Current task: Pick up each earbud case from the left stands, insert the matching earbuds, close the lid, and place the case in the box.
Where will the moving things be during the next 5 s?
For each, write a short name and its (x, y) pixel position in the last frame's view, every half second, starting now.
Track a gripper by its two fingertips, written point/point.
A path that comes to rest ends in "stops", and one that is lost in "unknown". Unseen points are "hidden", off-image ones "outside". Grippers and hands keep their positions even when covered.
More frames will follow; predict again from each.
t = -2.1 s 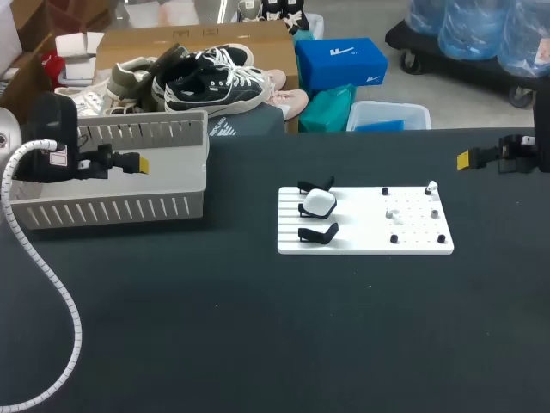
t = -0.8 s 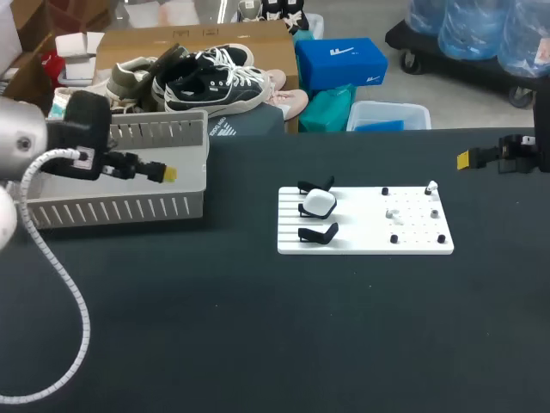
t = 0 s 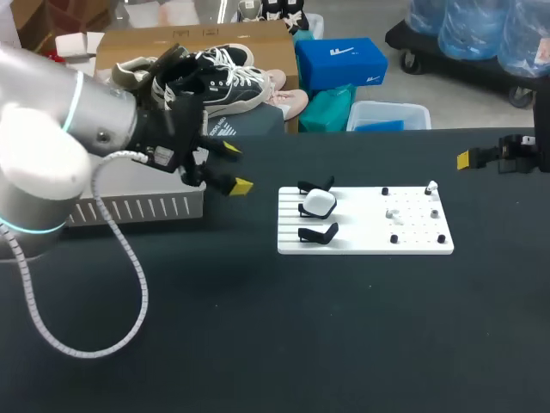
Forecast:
white earbud case: (319, 202) (319, 202) (319, 202) (319, 202) (319, 202) (319, 202) (319, 202) (319, 202) (319, 201) (320, 200) (315, 186)
robot's left gripper: (239, 159)/(249, 188) (280, 174)/(286, 204) (292, 180)/(300, 213) (308, 184)/(313, 215) (311, 187)/(314, 217) (313, 190)/(315, 221) (312, 193)/(314, 224) (313, 194)/(314, 219) (314, 199)/(316, 213) (315, 201)/(316, 210) (310, 190)/(312, 198)

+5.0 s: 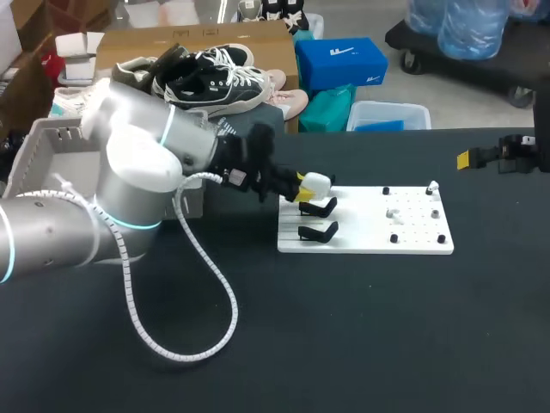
white earbud case: (315, 186) (316, 172) (322, 171) (339, 170) (344, 172) (343, 176) (341, 181) (342, 183) (345, 183) (347, 176) (345, 173)
robot's left gripper: (310, 190)/(312, 198) (311, 175)/(313, 184) (316, 174)/(319, 184) (332, 172)/(335, 182) (339, 176)/(343, 185) (340, 184)/(343, 194) (341, 193)/(343, 203) (327, 183)/(328, 194) (341, 187)/(342, 200) (344, 180)/(346, 192) (342, 177)/(344, 190)
robot's right gripper: (461, 164)/(499, 167) (438, 168)/(475, 167) (396, 175)/(431, 171) (373, 189)/(405, 181) (360, 188)/(391, 179) (360, 184)/(392, 176) (364, 171)/(396, 165) (397, 178)/(430, 166) (424, 188)/(459, 169) (431, 190)/(467, 169) (429, 194)/(465, 171)

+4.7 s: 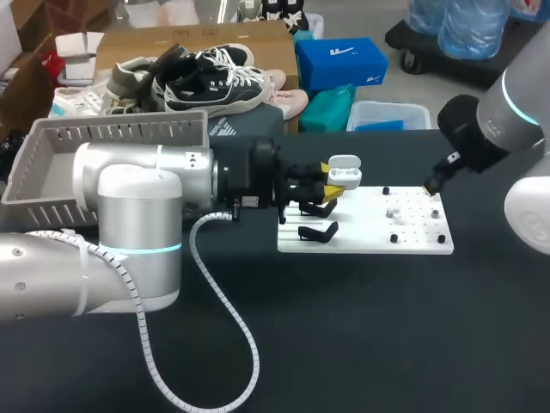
robot's right gripper: (431, 191)/(467, 169) (429, 196)/(465, 172) (422, 200)/(457, 176) (427, 194)/(447, 181) (429, 193)/(444, 183) (431, 193)/(443, 185) (432, 191)/(438, 188) (433, 187)/(439, 184) (430, 191)/(437, 187) (430, 204)/(437, 199) (432, 201)/(440, 197)

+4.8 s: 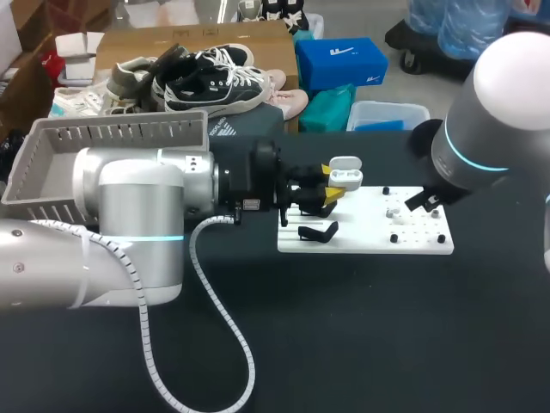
white earbud: hidden hidden (426, 180) (402, 179) (372, 176) hidden hidden hidden (351, 175) hidden hidden
robot's right gripper: (431, 204)/(438, 200) (432, 189)/(441, 186) (426, 191)/(435, 192) (396, 185)/(405, 189) (369, 184)/(378, 187) (359, 169)/(367, 172) (357, 171)/(366, 174) (355, 169)/(364, 173) (352, 172)/(361, 175) (351, 175)/(360, 178) (343, 172)/(364, 180)

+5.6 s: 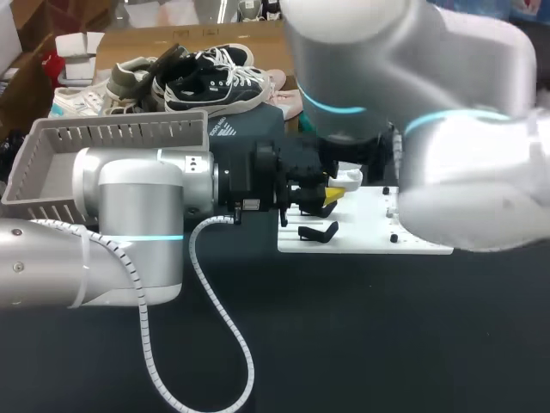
robot's right gripper: (341, 175)/(372, 180) (372, 198)/(403, 201) (380, 202)/(403, 206) (383, 209)/(405, 214) (386, 213)/(407, 218) (386, 213)/(407, 219) (386, 212)/(406, 218) (387, 211)/(406, 217) (388, 211)/(401, 215) (391, 212)/(399, 214) (394, 203)/(402, 205)

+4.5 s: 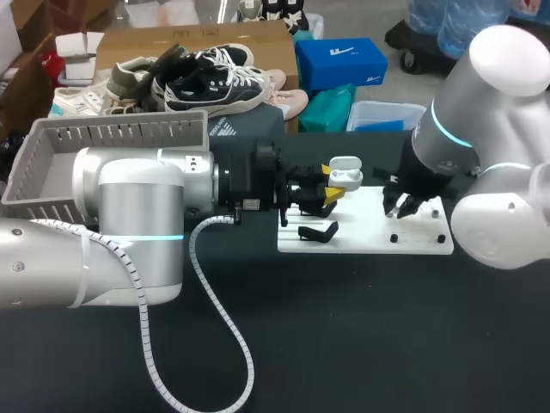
white earbud: (394, 212) (399, 203) hidden hidden hidden hidden hidden hidden hidden hidden (339, 176)
robot's right gripper: (391, 212)/(399, 214) (394, 203)/(402, 205) (402, 202)/(410, 203) (402, 183)/(411, 182) (361, 163)/(368, 159) (342, 163)/(348, 157) (338, 168)/(344, 163) (338, 169)/(344, 164) (338, 172)/(345, 167) (337, 175)/(343, 170) (334, 177)/(345, 168)

